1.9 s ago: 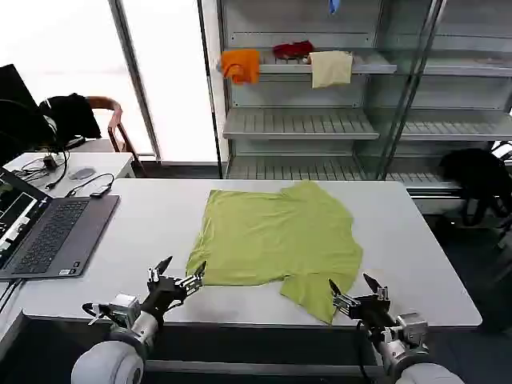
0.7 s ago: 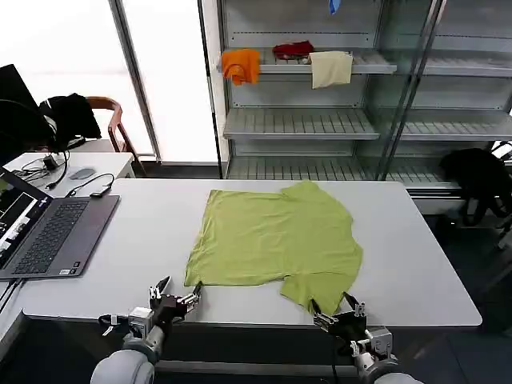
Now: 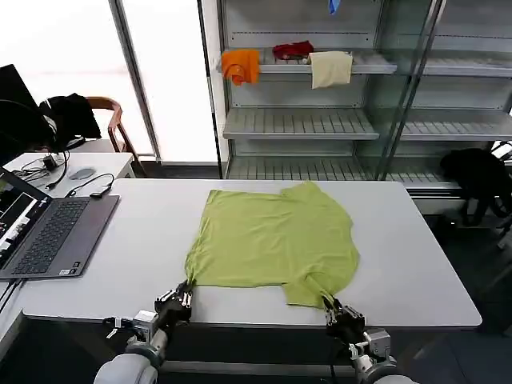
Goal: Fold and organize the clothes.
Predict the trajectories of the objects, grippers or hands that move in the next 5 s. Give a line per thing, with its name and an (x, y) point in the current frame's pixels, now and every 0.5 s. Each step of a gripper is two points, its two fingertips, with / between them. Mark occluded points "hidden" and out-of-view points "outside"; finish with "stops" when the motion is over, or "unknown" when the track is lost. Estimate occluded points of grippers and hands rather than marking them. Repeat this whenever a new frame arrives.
green t-shirt: (276, 242) (275, 239) (275, 234) (275, 228) (274, 222) stops
robot's left gripper: (190, 281)/(190, 281) (188, 269)/(188, 269) (197, 249)/(197, 249) (195, 232)/(195, 232) (194, 230)/(195, 230) (182, 226)/(206, 228) (178, 227)/(203, 228) (177, 230)/(203, 233) (181, 235)/(206, 237) (180, 240)/(206, 242) (189, 245)/(199, 247)
robot's right gripper: (325, 293)/(325, 293) (329, 275)/(329, 275) (327, 249)/(327, 249) (317, 229)/(317, 229) (312, 218)/(312, 218) (309, 217)/(333, 214) (323, 214)/(348, 212) (331, 206)/(357, 205) (336, 227)/(362, 226) (342, 240)/(349, 239) (348, 242)/(348, 242)

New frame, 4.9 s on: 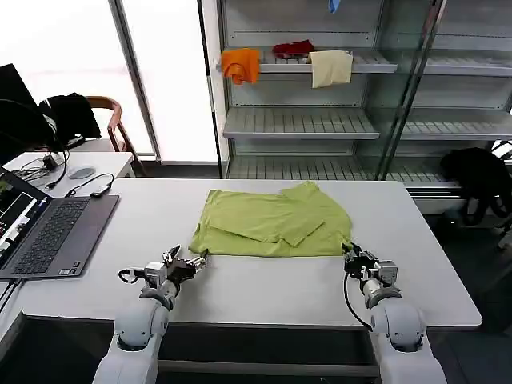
green t-shirt: (274, 222) (275, 224) (275, 227) (269, 239) (259, 254) (252, 263) (249, 266) stops
robot's left gripper: (184, 245)/(204, 247) (194, 245)/(194, 245) (195, 247)/(195, 247) (181, 259)/(181, 259) (170, 283)/(170, 283) (156, 296)/(156, 296) (145, 297)/(159, 297) (130, 284)/(161, 282) (142, 246)/(171, 247) (170, 220)/(195, 223) (174, 219)/(196, 222)
robot's right gripper: (348, 241)/(348, 241) (348, 243)/(348, 243) (348, 248)/(348, 248) (346, 265)/(346, 265) (334, 285)/(334, 285) (333, 296)/(333, 296) (316, 304)/(344, 296) (326, 279)/(356, 273) (303, 235)/(330, 230) (283, 212)/(306, 208) (278, 209)/(300, 206)

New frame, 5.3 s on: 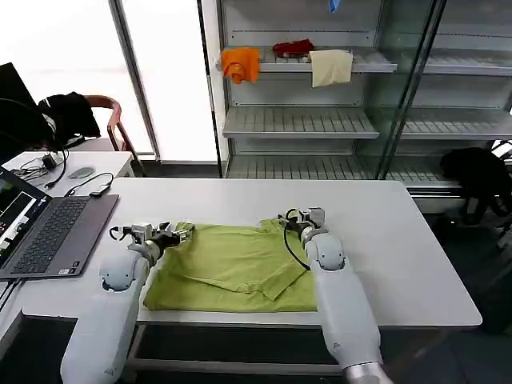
green t-shirt: (249, 266) (246, 265) (244, 264) (243, 263) (240, 269) (239, 275) (238, 279) stops
robot's left gripper: (172, 222)/(193, 224) (182, 223)/(183, 223) (186, 221)/(187, 221) (180, 216)/(180, 216) (172, 225)/(172, 225) (169, 239)/(169, 239) (170, 249)/(170, 249) (160, 252)/(184, 257) (156, 254)/(181, 257) (143, 260)/(170, 260) (148, 265)/(174, 263)
robot's right gripper: (279, 212)/(301, 209) (287, 214)/(287, 214) (279, 213)/(279, 213) (280, 208)/(280, 208) (287, 224)/(287, 224) (291, 241)/(291, 241) (296, 252)/(296, 252) (293, 258)/(319, 252) (308, 260)/(335, 252) (320, 235)/(349, 230) (321, 230)/(350, 226)

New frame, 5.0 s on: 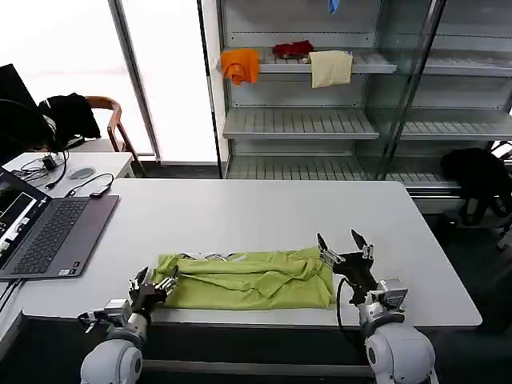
green t-shirt: (242, 280) (244, 280) (234, 278) (196, 271) (135, 262) (161, 267) (175, 269) (181, 269) stops
robot's left gripper: (148, 265)/(174, 263) (164, 269)/(164, 269) (167, 268)/(167, 268) (123, 245)/(123, 245) (65, 218)/(66, 218) (147, 228)/(147, 228) (201, 246)/(201, 246) (205, 246)/(231, 257) (212, 237)/(239, 247) (146, 234)/(175, 238) (135, 246)/(161, 247)
robot's right gripper: (321, 230)/(350, 226) (319, 230)/(348, 227) (320, 229)/(350, 227) (325, 231)/(354, 228) (320, 235)/(348, 233) (324, 242)/(352, 240) (326, 246)/(354, 244) (324, 247)/(352, 245) (323, 246)/(351, 243) (315, 243)/(343, 240) (313, 244)/(341, 241)

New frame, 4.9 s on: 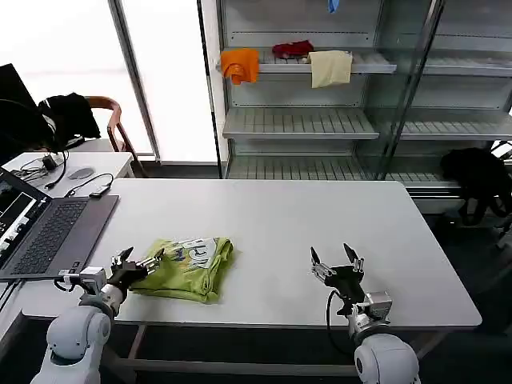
green t-shirt: (182, 269) (182, 269) (184, 269) (169, 264) (122, 247) (107, 239) (158, 252) (221, 251) (245, 249) (247, 250) (249, 251)
robot's left gripper: (134, 243)/(160, 243) (138, 254)/(164, 254) (155, 259)/(156, 259) (156, 257)/(157, 257) (104, 230)/(104, 230) (77, 202)/(78, 203) (172, 238)/(173, 238) (248, 240)/(248, 240) (267, 222)/(291, 234) (228, 203)/(255, 211) (142, 209)/(170, 211)
robot's right gripper: (313, 244)/(341, 241) (314, 244)/(342, 240) (313, 243)/(341, 240) (314, 243)/(343, 240) (312, 242)/(340, 239) (316, 248)/(343, 245) (336, 258)/(364, 256) (336, 251)/(364, 249) (317, 245)/(344, 242) (281, 246)/(306, 245) (287, 254)/(287, 254)

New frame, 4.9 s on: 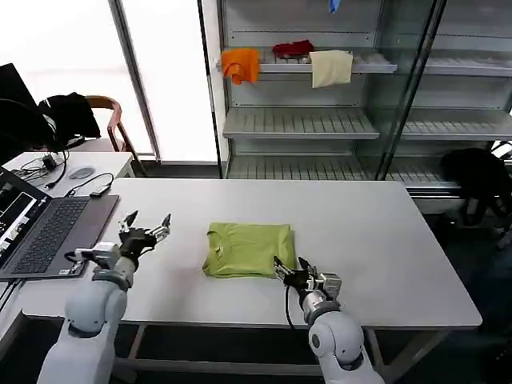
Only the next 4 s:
green t-shirt: (248, 250) (253, 251) (264, 254) (266, 255) stops
robot's left gripper: (156, 206)/(183, 210) (116, 219)/(145, 219) (109, 234)/(137, 230) (135, 253)/(162, 250) (149, 260)/(175, 258) (145, 258)/(172, 257) (139, 255)/(166, 253) (140, 255)/(166, 253) (135, 259)/(162, 258)
robot's right gripper: (282, 252)/(292, 252) (290, 257)/(290, 257) (301, 256)/(301, 256) (295, 257)/(320, 259) (317, 256)/(345, 254) (365, 253)/(395, 250) (373, 254)/(405, 251) (363, 255)/(394, 250) (347, 262)/(378, 256)

